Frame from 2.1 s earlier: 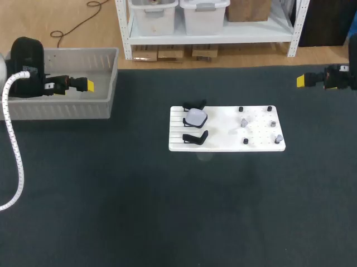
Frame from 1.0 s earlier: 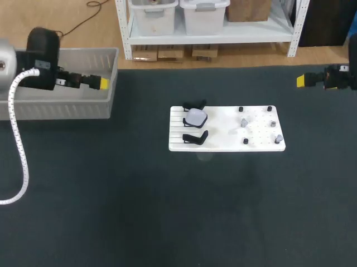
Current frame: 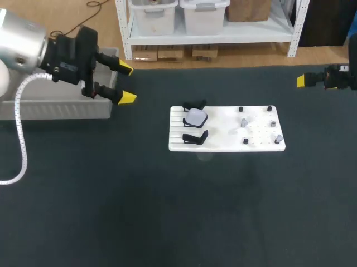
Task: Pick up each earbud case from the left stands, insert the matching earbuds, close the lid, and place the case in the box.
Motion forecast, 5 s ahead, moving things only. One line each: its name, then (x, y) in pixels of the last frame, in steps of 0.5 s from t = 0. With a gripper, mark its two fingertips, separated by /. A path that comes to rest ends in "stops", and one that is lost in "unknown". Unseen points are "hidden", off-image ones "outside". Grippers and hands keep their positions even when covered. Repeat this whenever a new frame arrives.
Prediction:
robot's left gripper: (130, 72)/(133, 97) (147, 90)/(145, 114) (163, 97)/(160, 120) (179, 104)/(176, 126) (184, 107)/(183, 128) (186, 108)/(186, 125) (189, 110)/(188, 124) (193, 111)/(192, 125) (192, 113)/(192, 125) (193, 114)/(193, 124) (195, 116)/(195, 123)

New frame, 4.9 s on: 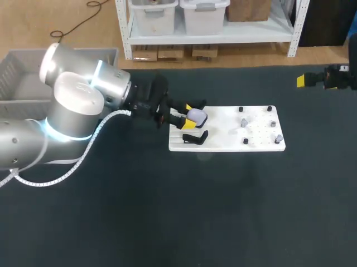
lavender earbud case: (196, 117) (196, 115) (189, 92) (181, 88) (179, 89) (184, 92) (190, 95) stops
robot's left gripper: (195, 115)/(195, 125) (195, 114)/(194, 120) (190, 92)/(189, 98) (183, 87)/(182, 94) (181, 88)/(180, 95) (184, 90)/(183, 96) (191, 94)/(190, 101) stops
robot's right gripper: (299, 84)/(324, 85) (299, 84)/(324, 85) (299, 84)/(324, 85) (299, 84)/(324, 85) (299, 84)/(324, 85) (297, 84)/(322, 84) (276, 96)/(301, 90) (242, 107)/(267, 97) (218, 111)/(244, 100) (198, 110)/(225, 100) (193, 106)/(218, 98)

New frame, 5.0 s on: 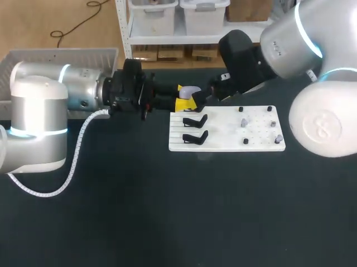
robot's right gripper: (193, 106)/(218, 98) (190, 104)/(216, 97) (192, 101)/(218, 96) (194, 93)/(220, 88) (211, 84)/(237, 73) (250, 111)/(282, 96) (263, 133)/(296, 120) (277, 141)/(293, 133) (275, 145)/(290, 137) (276, 142)/(288, 136) (277, 142)/(287, 136)

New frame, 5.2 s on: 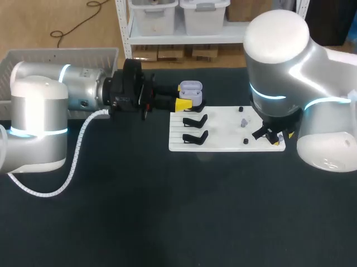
lavender earbud case: (191, 95) (191, 95) (191, 95) (191, 95) (191, 95) (191, 95) (191, 95) (191, 95) (191, 95) (192, 95) (201, 103)
lavender earbud: (280, 138) (281, 138) (281, 138) (281, 137) (280, 130) (269, 116) (255, 107) (250, 103) (238, 93) (235, 89) (224, 92)
robot's left gripper: (192, 95)/(191, 102) (192, 95)/(191, 102) (192, 95)/(191, 102) (192, 95)/(191, 102) (192, 95)/(191, 102) (192, 95)/(191, 102) (192, 95)/(191, 102) (192, 95)/(191, 102) (192, 95)/(191, 102) (194, 95)/(193, 102) (202, 103)/(201, 111)
robot's right gripper: (278, 142)/(287, 136) (278, 142)/(285, 137) (279, 142)/(284, 138) (280, 142)/(285, 138) (278, 135)/(284, 131) (270, 119)/(277, 117) (253, 112)/(260, 109) (250, 106)/(258, 103) (237, 96)/(245, 96) (235, 91)/(243, 91) (223, 93)/(231, 93)

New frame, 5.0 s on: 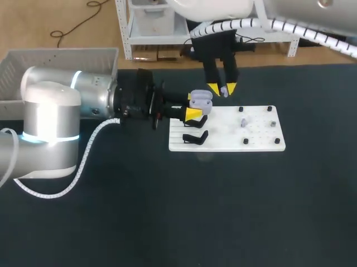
lavender earbud case: (201, 103) (205, 103) (206, 104) (206, 104) (206, 104) (206, 104) (206, 104) (205, 104) (200, 102) (190, 99) (190, 99)
lavender earbud: (224, 92) (219, 97) (215, 97) (211, 97) (210, 98) (209, 99) (210, 100) (210, 102) (205, 100) (195, 96) (195, 97)
robot's left gripper: (202, 103)/(201, 111) (207, 104)/(206, 112) (207, 105)/(206, 112) (207, 105)/(206, 112) (207, 105)/(206, 112) (207, 105)/(206, 112) (207, 105)/(206, 112) (206, 105)/(206, 112) (200, 101)/(200, 108) (192, 101)/(191, 107) (191, 100)/(190, 107)
robot's right gripper: (223, 93)/(231, 93) (218, 99)/(225, 99) (215, 99)/(222, 100) (211, 98)/(218, 99) (208, 100)/(215, 100) (209, 100)/(215, 101) (210, 100)/(216, 101) (205, 99)/(220, 101) (204, 82)/(231, 85) (222, 95)/(256, 101) (225, 98)/(265, 112)

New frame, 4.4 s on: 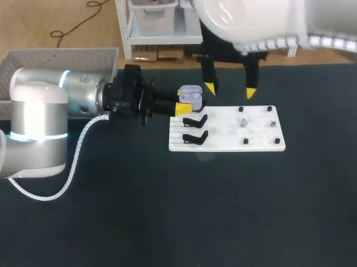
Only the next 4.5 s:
robot's right gripper: (219, 93)/(249, 97) (225, 98)/(265, 111) (228, 98)/(267, 114) (244, 111)/(281, 120) (237, 114)/(272, 123) (237, 114)/(271, 124) (238, 113)/(272, 122) (236, 119)/(261, 127) (239, 118)/(253, 123) (240, 121)/(250, 124)

